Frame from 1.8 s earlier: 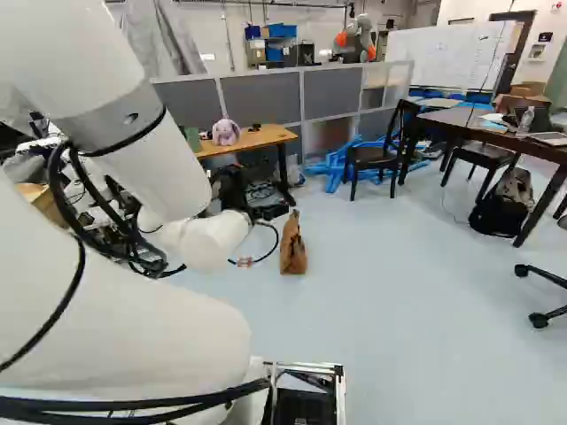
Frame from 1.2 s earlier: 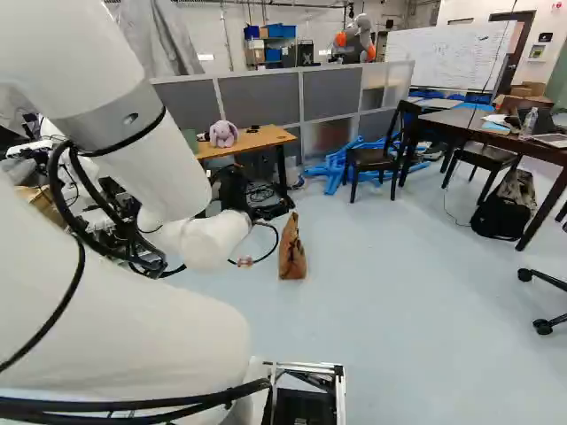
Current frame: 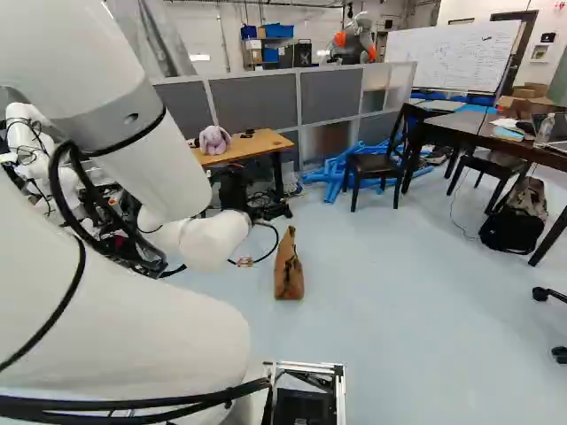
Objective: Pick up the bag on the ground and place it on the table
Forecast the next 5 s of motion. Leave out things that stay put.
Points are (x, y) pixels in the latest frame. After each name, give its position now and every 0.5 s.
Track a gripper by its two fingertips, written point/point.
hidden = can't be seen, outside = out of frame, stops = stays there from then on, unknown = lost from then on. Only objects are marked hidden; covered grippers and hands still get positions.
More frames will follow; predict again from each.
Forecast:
brown paper bag: (289, 267) (287, 276) (286, 284) (285, 289) stops
robot gripper: (241, 212)/(287, 210) (241, 212)/(287, 210) (241, 212)/(287, 210) (242, 211)/(288, 208) (246, 207)/(291, 204) (252, 206)/(294, 203) (256, 213)/(295, 211) (259, 224)/(295, 222) (261, 231)/(295, 229) (263, 234)/(296, 233) (265, 237)/(298, 235)

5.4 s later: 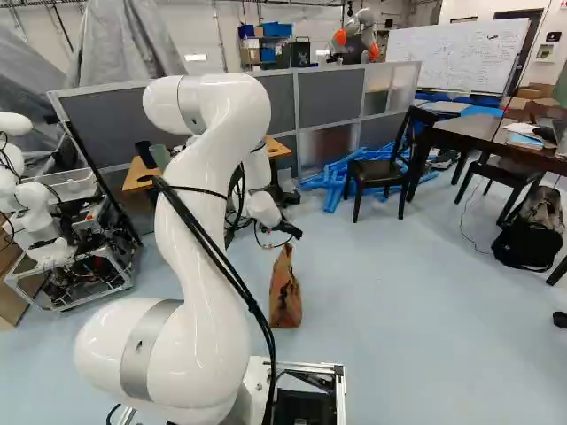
robot gripper: (268, 239)/(299, 238) (269, 244)/(301, 243) (271, 248)/(301, 247) (272, 250)/(302, 250) (273, 254)/(302, 253) (274, 259)/(303, 258) (275, 264)/(303, 263) (275, 269)/(303, 268) (276, 274)/(303, 273) (279, 278)/(301, 277) (286, 278)/(292, 278)

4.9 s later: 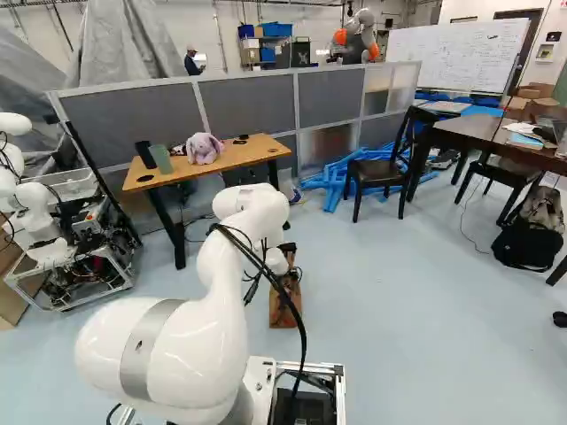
brown paper bag: (285, 290) (287, 290) (291, 287) (291, 284) (291, 280) (291, 275) (291, 270) (290, 266) (290, 262) (289, 258) (287, 255)
robot gripper: (286, 278)/(292, 278) (287, 277)/(291, 277) (286, 271)/(291, 271) (286, 266)/(290, 266) (285, 261)/(289, 261) (285, 256)/(289, 256) (284, 251)/(288, 251) (283, 246)/(287, 246) (282, 242)/(287, 242) (282, 237)/(286, 237) (281, 234)/(286, 234)

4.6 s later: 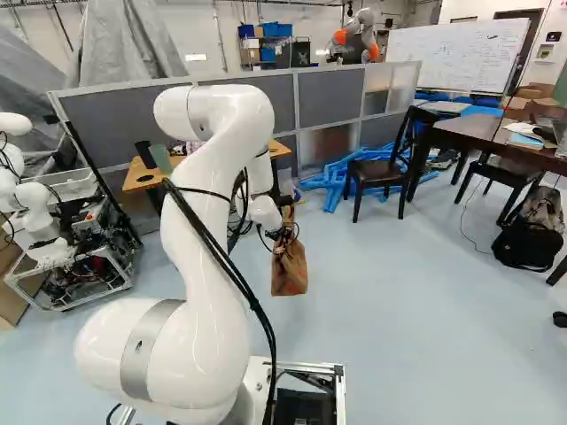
brown paper bag: (289, 257) (287, 255) (285, 251) (284, 245) (283, 240) (281, 236) (279, 233) (276, 228) (273, 224) (272, 216) (271, 205)
robot gripper: (282, 236)/(286, 236) (281, 234)/(286, 234) (280, 230)/(285, 230) (279, 224)/(284, 224) (278, 218)/(283, 218) (276, 213)/(281, 213) (274, 209)/(279, 209) (272, 204)/(277, 204) (269, 199)/(274, 199) (267, 192)/(272, 192) (266, 181)/(271, 181)

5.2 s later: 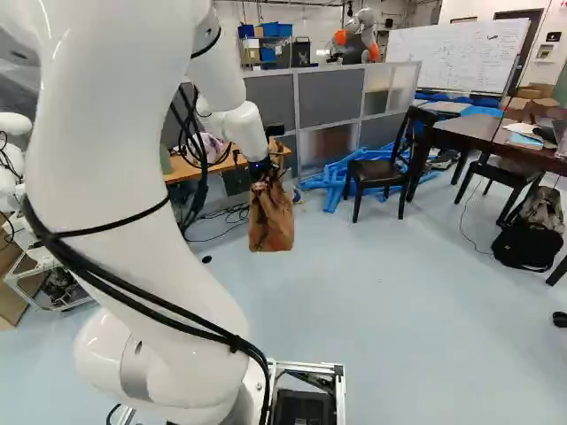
brown paper bag: (271, 201) (268, 197) (264, 194) (260, 190) (256, 186) (254, 181) (253, 178) stops
robot gripper: (265, 177)/(270, 177) (261, 172)/(267, 172) (258, 165)/(263, 165) (254, 159)/(260, 159) (250, 153)/(256, 153) (248, 145)/(254, 145) (247, 141)/(252, 141) stops

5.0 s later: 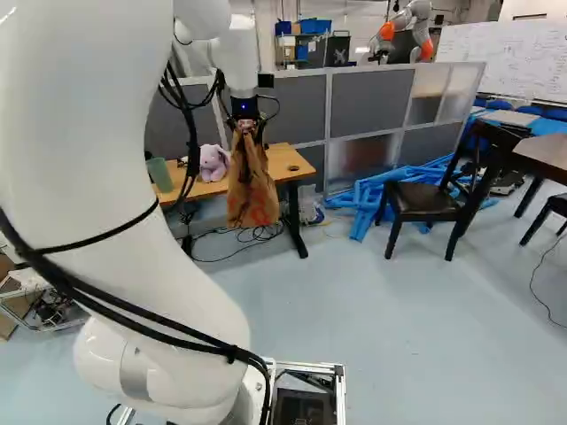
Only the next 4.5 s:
brown paper bag: (252, 176) (255, 176) (253, 176) (253, 176) (253, 176) (253, 176) (253, 176) (254, 179) (256, 185) (257, 190)
robot gripper: (246, 139)/(252, 139) (246, 139)/(252, 139) (246, 139)/(252, 139) (246, 139)/(252, 139) (246, 139)/(252, 139) (246, 139)/(252, 139) (246, 139)/(252, 139) (242, 140)/(255, 140) (235, 142)/(262, 141) (229, 144)/(268, 142)

